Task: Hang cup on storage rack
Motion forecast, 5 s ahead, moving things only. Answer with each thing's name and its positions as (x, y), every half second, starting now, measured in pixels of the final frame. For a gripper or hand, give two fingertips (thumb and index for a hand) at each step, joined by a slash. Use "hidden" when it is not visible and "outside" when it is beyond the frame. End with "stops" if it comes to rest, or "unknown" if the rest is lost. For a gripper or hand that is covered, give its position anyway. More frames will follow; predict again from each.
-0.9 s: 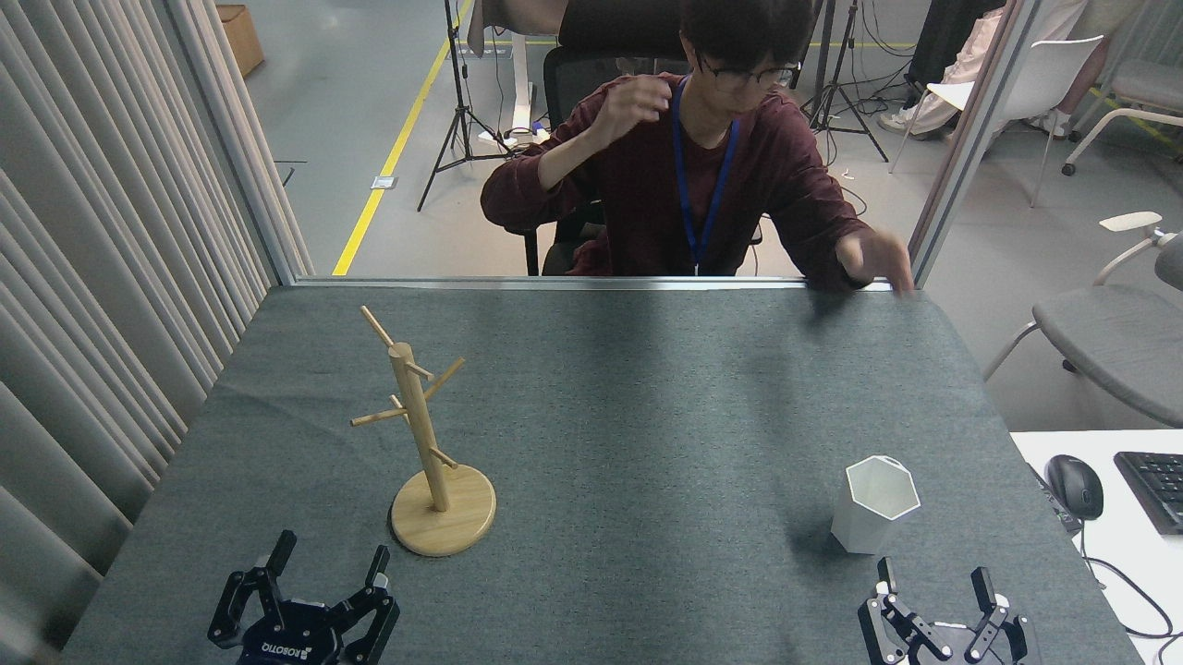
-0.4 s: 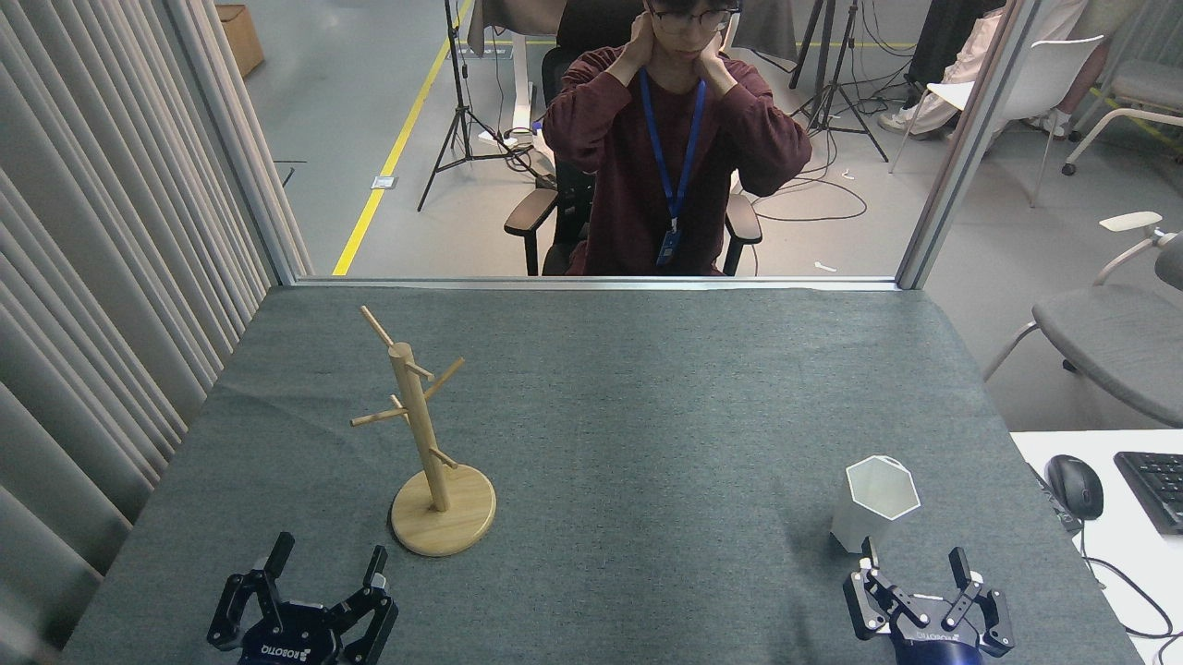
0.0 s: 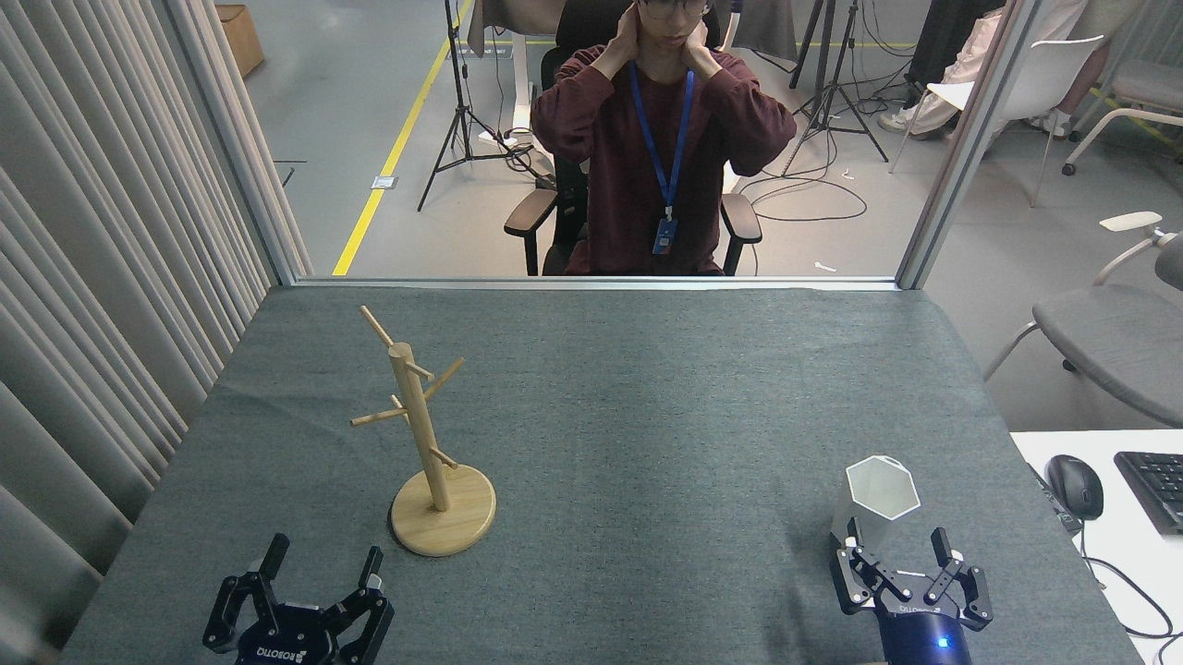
white hexagonal cup: (874, 504) (874, 504) (874, 504) (869, 496) (819, 445) (674, 489) (605, 537) (589, 551) (581, 546) (572, 544) (444, 529)
human hand on the left: (638, 30)/(636, 4) (632, 27)/(630, 2) (626, 40)/(630, 24) (623, 49)/(629, 36) stops
human hand on the right: (691, 37)/(702, 17) (685, 32)/(693, 11) (670, 45)/(670, 30) (661, 51)/(661, 38) stops
robot's left gripper: (289, 533)/(375, 543) (287, 534)/(373, 544) (287, 532)/(373, 542) (286, 530)/(373, 541) (400, 570)/(476, 594) (546, 562)/(617, 611) (557, 546)/(628, 594) (578, 537)/(618, 564) (578, 531)/(611, 553) (579, 534)/(612, 556) (438, 509)/(477, 524)
robot's right gripper: (929, 526)/(853, 520) (908, 509)/(835, 505) (916, 510)/(844, 505) (884, 492)/(848, 490) (847, 430)/(807, 432) (673, 481)/(630, 494) (623, 533)/(579, 551) (600, 550)/(554, 571) (625, 546)/(537, 588) (750, 477)/(661, 485) (863, 517)/(780, 512)

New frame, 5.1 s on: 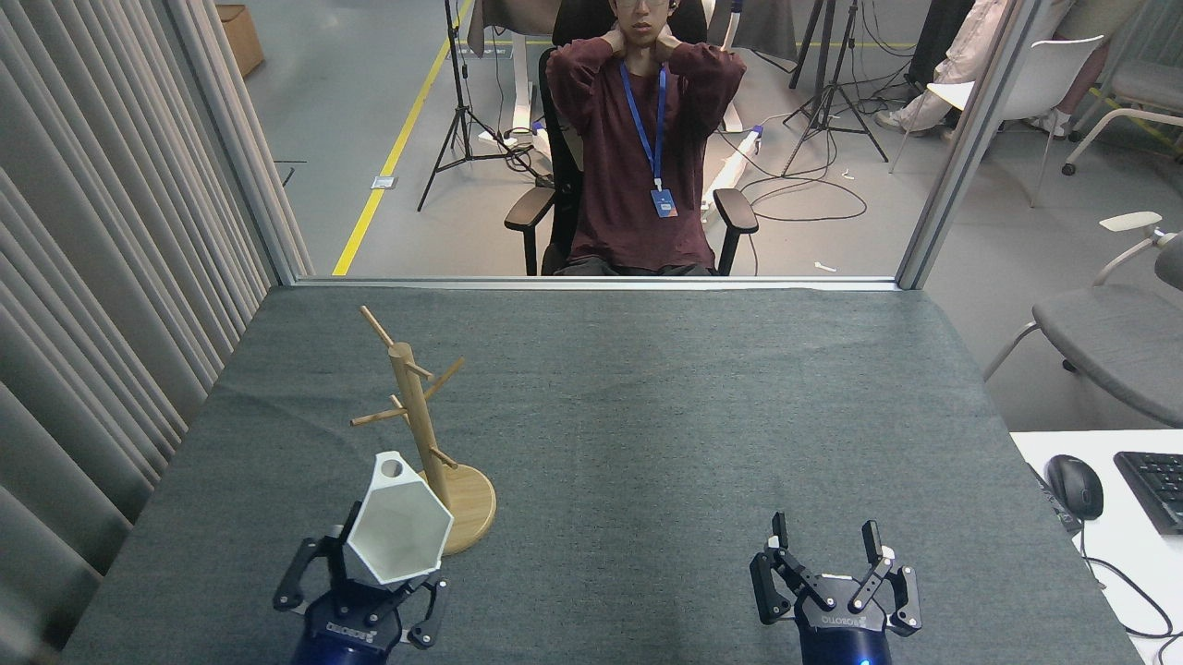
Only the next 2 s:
white hexagonal cup: (396, 523) (318, 457) (345, 460) (380, 456) (397, 458)
robot's left gripper: (376, 498)/(417, 510) (292, 435)/(334, 446) (321, 438)/(359, 452) (332, 437)/(406, 468) (363, 463)/(435, 492)

